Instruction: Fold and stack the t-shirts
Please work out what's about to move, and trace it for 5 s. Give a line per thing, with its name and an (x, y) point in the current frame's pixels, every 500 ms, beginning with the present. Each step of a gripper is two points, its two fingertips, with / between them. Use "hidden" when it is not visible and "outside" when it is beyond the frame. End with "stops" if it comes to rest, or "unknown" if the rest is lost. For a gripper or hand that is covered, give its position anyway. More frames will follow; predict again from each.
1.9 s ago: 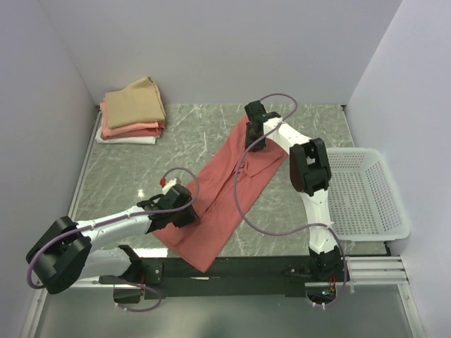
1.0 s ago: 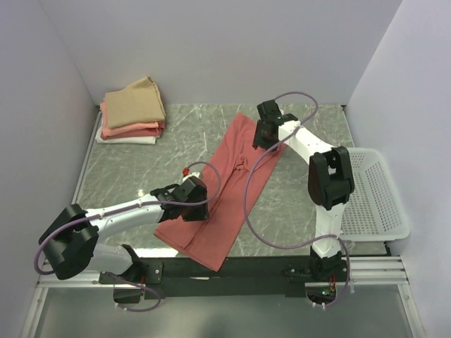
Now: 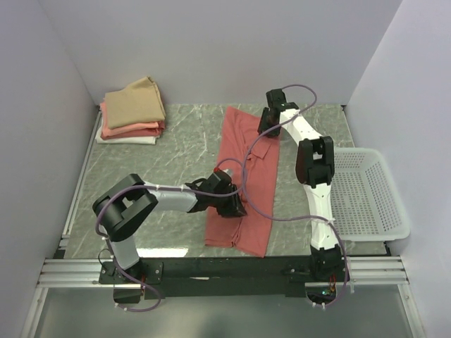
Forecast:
robot's left gripper: (240, 216)/(246, 214) (223, 210)/(233, 207) (197, 228)/(205, 226) (203, 230)/(209, 229) (206, 237)/(206, 237) (196, 241)/(205, 241) (192, 241)/(201, 240) (195, 245)/(204, 244) (194, 248)/(203, 247) (199, 248)/(203, 248) (208, 238)/(208, 238)
robot's right gripper: (261, 134)/(268, 137) (262, 127)/(270, 130) (260, 193)/(268, 195) (247, 223)/(253, 224) (248, 233)/(254, 234) (248, 237)/(257, 238) (261, 245)/(271, 247) (265, 258)/(273, 263) (265, 257)/(272, 262) (266, 258)/(270, 261) (266, 243)/(266, 243)

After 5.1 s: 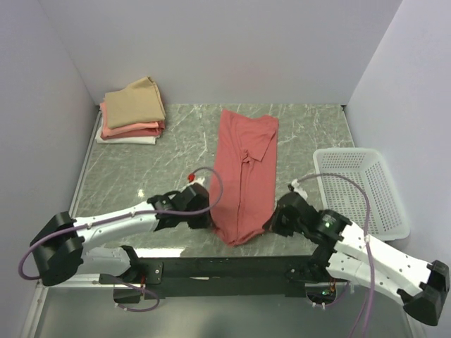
red t-shirt: (245, 175) (245, 167) (245, 161) (245, 159) (245, 158) (245, 158) (245, 158) (244, 160) (237, 173) (229, 183) (228, 182)
robot's left gripper: (213, 225)/(213, 225) (223, 183)/(223, 183) (221, 167)/(221, 167) (220, 161)/(220, 161) (217, 159)/(219, 159) (213, 148)/(216, 147) (228, 155)/(228, 155) (223, 157)/(223, 157) (212, 175)/(212, 175) (202, 186)/(202, 186) (201, 184)/(201, 184)
robot's right gripper: (264, 227)/(264, 227) (263, 194)/(263, 194) (265, 177)/(265, 177) (269, 169)/(269, 169) (273, 166)/(273, 166) (270, 155)/(277, 160) (252, 158)/(257, 160) (253, 161)/(257, 162) (243, 171)/(248, 172) (239, 184)/(245, 185) (258, 171)/(263, 173)

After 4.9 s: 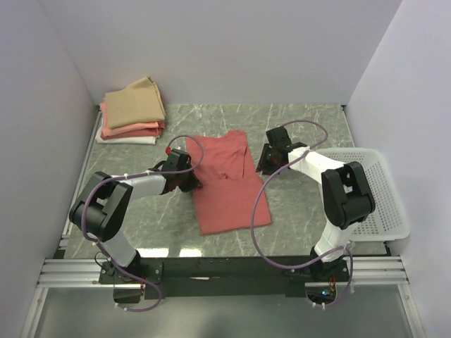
red t-shirt: (228, 182) (224, 180) (224, 180) (224, 180) (224, 180) (224, 180) (224, 180) (224, 180) (223, 184) (223, 187) (221, 176)
robot's left gripper: (201, 185)/(201, 185) (194, 176)/(199, 174) (187, 182)/(190, 181) (192, 214)/(193, 214) (191, 220)/(193, 219) (183, 226)/(190, 222) (188, 227)/(193, 224) (194, 227)/(197, 224) (193, 229)/(193, 229) (193, 230)/(194, 230) (198, 196)/(198, 196)
robot's right gripper: (257, 171)/(262, 173) (263, 177)/(268, 178) (249, 196)/(254, 197) (253, 215)/(257, 216) (255, 217)/(259, 218) (259, 220)/(266, 222) (258, 223)/(264, 225) (255, 221)/(259, 223) (258, 224)/(258, 224) (260, 229)/(260, 229) (252, 194)/(252, 194)

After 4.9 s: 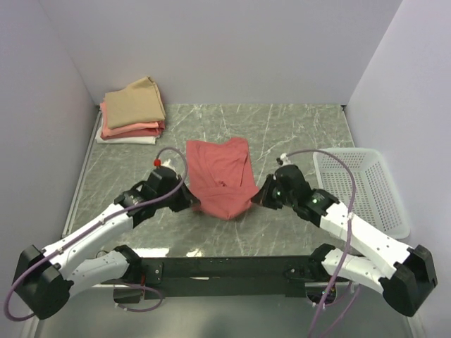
red t-shirt: (221, 177) (221, 169) (222, 153) (219, 149) (217, 149) (217, 149) (220, 155) (222, 174) stops
robot's left gripper: (199, 202)/(199, 202) (199, 164)/(199, 164) (194, 138)/(194, 138) (188, 134)/(188, 134) (178, 130)/(181, 126) (201, 150)/(201, 150) (202, 162)/(202, 162) (199, 179)/(199, 179) (200, 156)/(200, 156) (189, 156)/(189, 156) (175, 144)/(182, 138)
robot's right gripper: (253, 199)/(253, 199) (246, 155)/(246, 155) (241, 122)/(241, 122) (236, 113)/(244, 119) (237, 131)/(243, 134) (234, 159)/(237, 161) (237, 170)/(239, 171) (239, 191)/(242, 192) (226, 155)/(228, 156) (238, 152)/(240, 153) (240, 149)/(242, 150)

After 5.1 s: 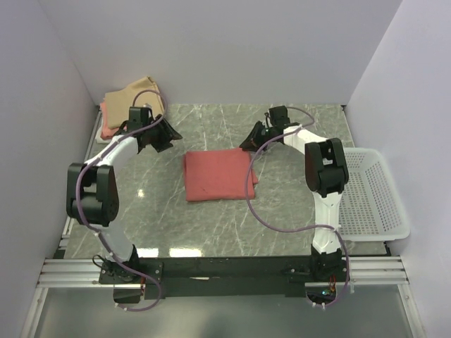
red t-shirt: (219, 175) (219, 175) (219, 175) (223, 173) (208, 149) (181, 125) (167, 112) (152, 102) (142, 93) (134, 91) (135, 99)
robot's left gripper: (173, 145)/(181, 138) (174, 168)/(185, 160) (185, 169)/(195, 163) (199, 166)/(201, 165) (193, 130)/(193, 130) (163, 105)/(163, 105) (151, 91)/(151, 91) (136, 82)/(136, 82) (120, 75)/(120, 75) (102, 76)/(102, 76) (93, 96)/(106, 87)
robot's right gripper: (241, 147)/(242, 148) (242, 133)/(247, 137) (242, 147)/(248, 151) (241, 147)/(247, 150) (240, 157)/(246, 160) (233, 171)/(239, 173) (228, 178)/(234, 180) (225, 177)/(231, 178) (220, 177)/(226, 178) (216, 177)/(222, 178) (217, 179)/(223, 181)

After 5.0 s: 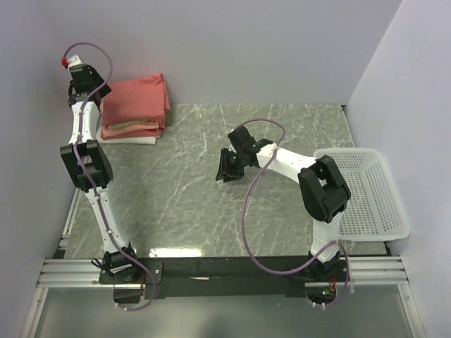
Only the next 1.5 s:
robot's left gripper: (95, 94)/(105, 87) (93, 94)/(107, 81) (136, 126)/(151, 113) (174, 170)/(193, 164)
robot's right gripper: (217, 180)/(223, 181) (221, 178)/(227, 179) (236, 169)/(243, 170) (271, 178)/(277, 179)

